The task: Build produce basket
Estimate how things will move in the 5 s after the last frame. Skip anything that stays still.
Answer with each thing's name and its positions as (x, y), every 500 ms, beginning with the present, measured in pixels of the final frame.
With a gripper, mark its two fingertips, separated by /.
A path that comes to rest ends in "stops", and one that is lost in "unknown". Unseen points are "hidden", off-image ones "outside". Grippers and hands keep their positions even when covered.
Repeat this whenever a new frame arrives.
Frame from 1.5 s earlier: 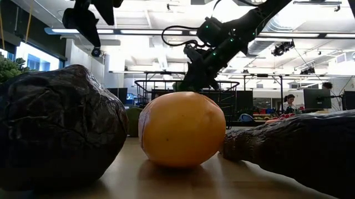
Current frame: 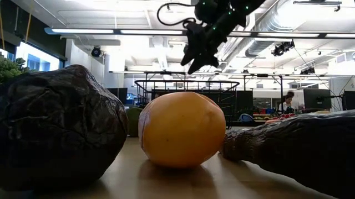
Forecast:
yellow lemon: hidden hidden hidden hidden hidden hidden hidden (28, 7) (68, 18) (117, 35) (137, 42)
robot's left gripper: outside outside outside outside outside outside outside outside (75, 21)/(87, 15) (115, 38)/(124, 33) (135, 44)/(141, 40)
robot's right gripper: (182, 65)/(188, 72) (188, 66)/(193, 74) (188, 63)/(192, 72) (188, 64)/(193, 72) (189, 64)/(194, 73) (191, 65)/(196, 74) (188, 59)/(192, 68) (182, 44)/(186, 53) (184, 45)/(188, 53) (188, 50)/(193, 57) (187, 49)/(194, 58)

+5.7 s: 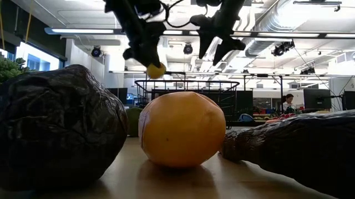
yellow lemon: (156, 70) (157, 80) (157, 90) (158, 99) hidden hidden hidden hidden hidden hidden hidden
robot's left gripper: (154, 71)/(158, 68) (156, 89)/(160, 88) (156, 92)/(160, 91) (154, 92)/(160, 91) (157, 80)/(161, 78) (147, 54)/(150, 50) (123, 30)/(128, 21) (108, 35)/(115, 27) (111, 41)/(118, 34) stops
robot's right gripper: (201, 59)/(212, 65) (206, 57)/(220, 63) (211, 51)/(226, 58) (215, 39)/(233, 49) (214, 30)/(233, 42) (218, 23)/(236, 37) (212, 24)/(232, 39) (191, 43)/(214, 58) (176, 73)/(201, 85) (171, 90)/(196, 100) (170, 102)/(196, 110)

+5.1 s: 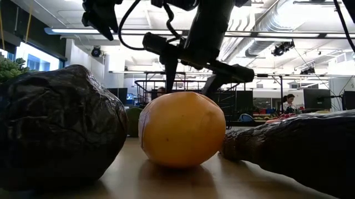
oblong orange fruit: hidden hidden hidden hidden (172, 63) (171, 48) (176, 55) (178, 76) (174, 89) hidden hidden
robot's right gripper: (169, 104)/(195, 113) (169, 115)/(193, 122) (173, 121)/(188, 125) (178, 100)/(191, 105) (168, 55)/(179, 62) (170, 41)/(176, 47) (177, 52)/(182, 54) (181, 78)/(183, 78) (184, 95)/(185, 94) (187, 103)/(189, 102) (188, 104)/(190, 102)

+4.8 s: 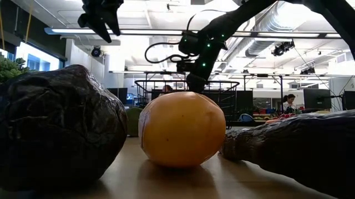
robot's left gripper: (111, 42)/(119, 36) (111, 43)/(120, 37) (105, 48)/(112, 44) (98, 50)/(101, 48) (97, 53)/(87, 48) (93, 77)/(83, 76) (91, 94)/(79, 95) (87, 106)/(75, 106) (86, 111)/(74, 112) (84, 118)/(71, 119) (81, 118)/(75, 119)
robot's right gripper: (188, 104)/(190, 102) (189, 103)/(192, 101) (188, 96)/(194, 95) (184, 83)/(192, 84) (180, 64)/(188, 66) (183, 60)/(191, 62) (184, 61)/(193, 63) stops

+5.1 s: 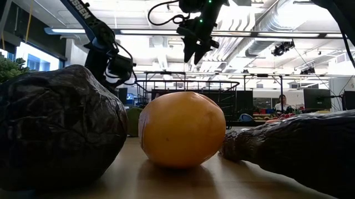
yellow lemon: hidden hidden (139, 67) (148, 74) (158, 82) (166, 88) hidden hidden hidden hidden hidden
robot's left gripper: (82, 118)/(76, 118) (103, 98)/(101, 98) (132, 73)/(133, 72) (158, 62)/(161, 59) (163, 78)/(167, 77) (161, 92)/(166, 91) (154, 91)/(162, 90) (155, 71)/(161, 69) (144, 58)/(148, 54) (138, 55)/(142, 51) (138, 55)/(142, 51)
robot's right gripper: (186, 62)/(194, 64) (190, 64)/(198, 65) (194, 55)/(202, 57) (199, 53)/(207, 54) (203, 56)/(211, 56) (211, 60)/(217, 59) (221, 59)/(227, 59) (230, 55)/(236, 56) (227, 46)/(235, 48) (250, 49)/(261, 50) (273, 39)/(287, 41)

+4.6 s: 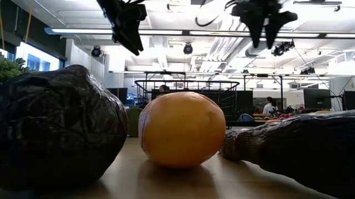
yellow lemon: (322, 125) (322, 125) (322, 125) (322, 125) (322, 125) (322, 125) (322, 125) (322, 125) (324, 124) (296, 106) (234, 72)
robot's right gripper: (257, 49)/(269, 50) (274, 37)/(288, 40) (269, 34)/(289, 38) (259, 35)/(284, 48) (247, 28)/(273, 45) (278, 72)/(313, 74) (302, 94)/(341, 85) (307, 122)/(348, 113) (319, 135)/(343, 131) (288, 112)/(304, 110) (224, 70)/(235, 72)

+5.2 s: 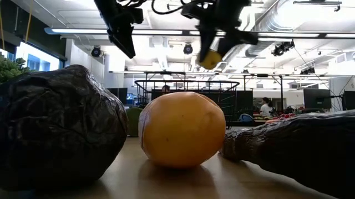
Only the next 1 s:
yellow lemon: (209, 59) (195, 70) (180, 82)
robot's right gripper: (201, 62)/(211, 66) (174, 56)/(181, 61) (168, 79)/(174, 83)

